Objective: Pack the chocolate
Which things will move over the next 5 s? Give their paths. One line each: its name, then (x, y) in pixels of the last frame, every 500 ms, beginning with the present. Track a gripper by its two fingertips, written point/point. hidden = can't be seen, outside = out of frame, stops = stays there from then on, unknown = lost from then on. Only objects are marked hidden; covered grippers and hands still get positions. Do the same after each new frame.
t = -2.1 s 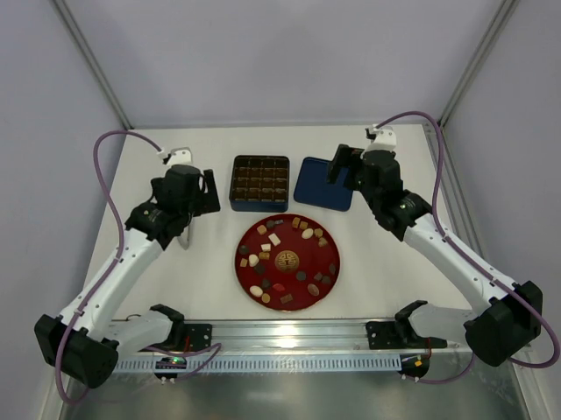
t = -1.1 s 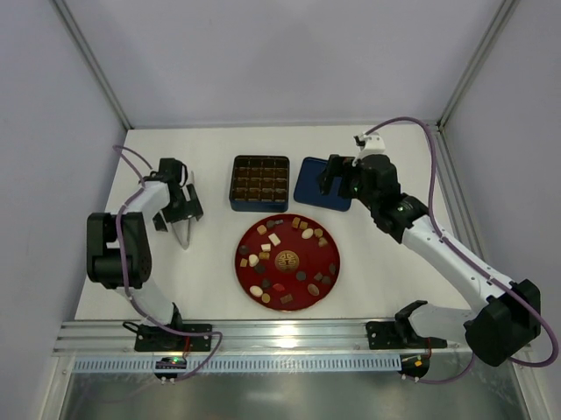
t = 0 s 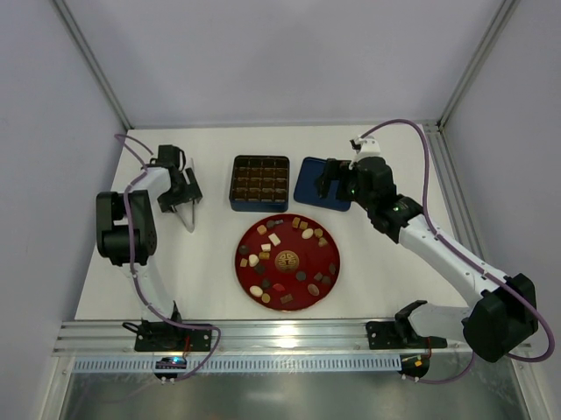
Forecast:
metal tongs: (183, 196) (185, 197) (185, 194) (177, 180) (180, 182) (202, 202) (228, 229) (243, 249) (249, 251) stops
robot's left gripper: (175, 211)/(197, 202) (178, 212)/(196, 206) (183, 212)/(194, 209) (173, 204)/(187, 199) (174, 197)/(187, 192) (191, 208)/(206, 206) (222, 232)/(235, 234) (231, 253)/(245, 256) (237, 255)/(250, 258) (238, 259)/(251, 262) (240, 260)/(250, 262)
robot's right gripper: (316, 182)/(345, 181) (315, 184)/(344, 183) (315, 184)/(343, 183) (314, 184)/(342, 183) (313, 184)/(341, 184) (313, 183)/(342, 183) (316, 184)/(344, 184) (318, 189)/(346, 189) (318, 192)/(346, 192) stops

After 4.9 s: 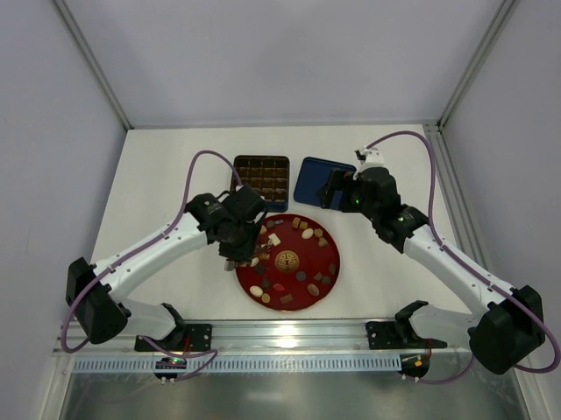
metal tongs: (249, 255) (247, 252) (249, 235) (245, 202) (233, 170) (232, 165) (232, 168) (233, 168) (238, 178) (250, 216) (259, 251)
small white square chocolate: (266, 248) (266, 242) (268, 225) (266, 205) hidden hidden hidden (244, 166) (244, 166) hidden (244, 166)
robot's left gripper: (240, 260)/(250, 262) (240, 257)/(248, 259) (245, 244)/(253, 246) (235, 201)/(243, 201) (230, 173)/(237, 174) (229, 170)/(236, 170) (228, 173)/(236, 174) (227, 173)/(237, 174) (231, 181)/(241, 181) (244, 228)/(255, 230) (250, 254)/(262, 257)

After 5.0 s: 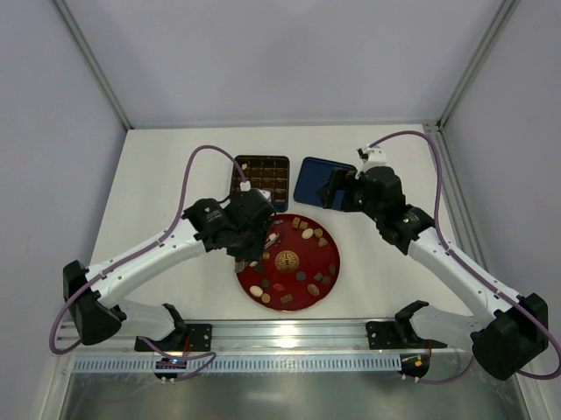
metal tongs: (259, 251) (261, 249) (265, 248) (266, 248) (266, 249) (264, 252) (264, 236) (246, 189) (247, 171) stops
white rectangular chocolate: (274, 239) (274, 239) (274, 239) (274, 239) (274, 239) (274, 239) (276, 223) hidden hidden hidden hidden
robot's left gripper: (248, 255)/(261, 257) (250, 253)/(263, 255) (253, 255)/(266, 257) (256, 257)/(268, 259) (257, 258)/(267, 260) (256, 260)/(263, 262) (259, 243)/(266, 244) (237, 192)/(244, 192) (243, 175)/(250, 175) stops

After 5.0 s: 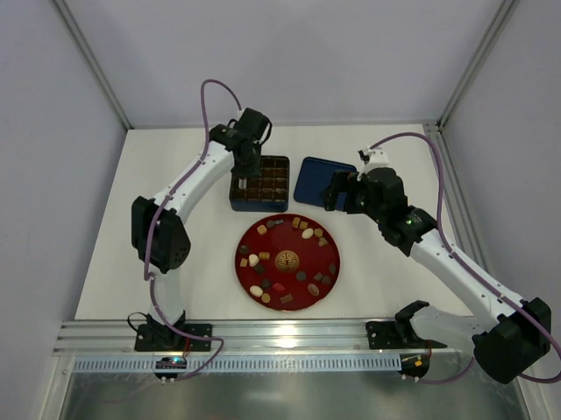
metal tongs: (250, 171) (249, 171) (249, 170) (250, 171) (255, 199) (255, 241) (268, 270) (278, 280) (280, 283) stops
robot's left gripper: (245, 177)/(252, 177) (244, 177)/(251, 177) (243, 175)/(251, 176) (242, 174)/(251, 174) (247, 199)/(255, 200) (247, 248)/(256, 252) (261, 272)/(271, 278) (271, 280)/(280, 287) stops

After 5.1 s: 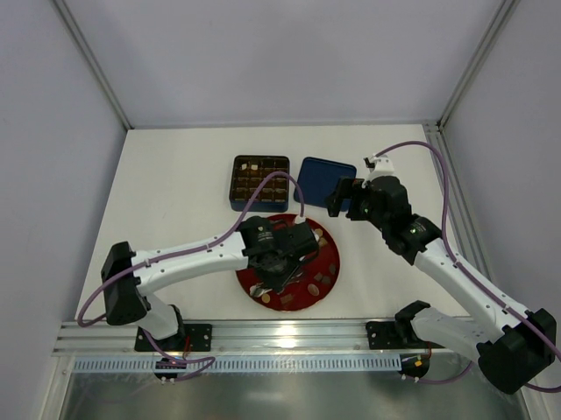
metal tongs: (279, 285) (275, 264) (267, 203) (257, 166) (258, 167) (259, 166) (263, 174) (268, 201) (279, 222) (282, 228) (282, 229)
dark round chocolate: (301, 276) (296, 254) hidden hidden hidden hidden hidden hidden (266, 166) stops
robot's left gripper: (271, 284)/(278, 290) (269, 264)/(276, 269) (254, 197)/(262, 200) (255, 174)/(262, 176) (255, 175)/(262, 177) (253, 174)/(263, 177) (255, 172)/(264, 174) (255, 199)/(266, 202) (271, 231)/(281, 235) (273, 232)/(283, 236) (274, 235)/(283, 239)

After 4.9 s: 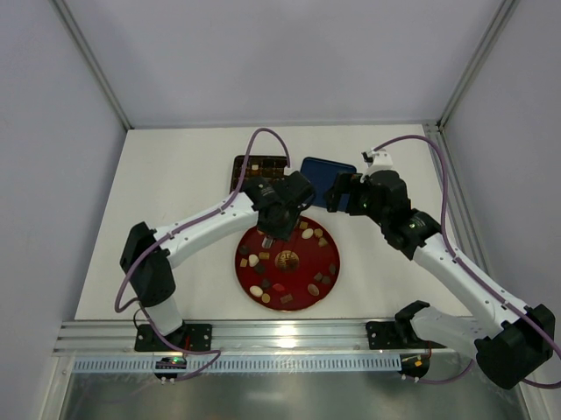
metal tongs: (282, 229) (280, 230) (278, 226) (266, 188) (267, 172) (270, 171) (271, 173) (272, 173) (271, 172) (272, 181) (284, 225)
robot's left gripper: (273, 234)/(283, 238) (275, 237)/(281, 239) (271, 230)/(278, 233) (255, 190)/(262, 192) (264, 177)/(270, 179) (267, 179)/(273, 181) (268, 180)/(274, 181) (267, 180)/(275, 182) (265, 177)/(275, 180) (259, 179)/(269, 182) (274, 232)/(284, 237)

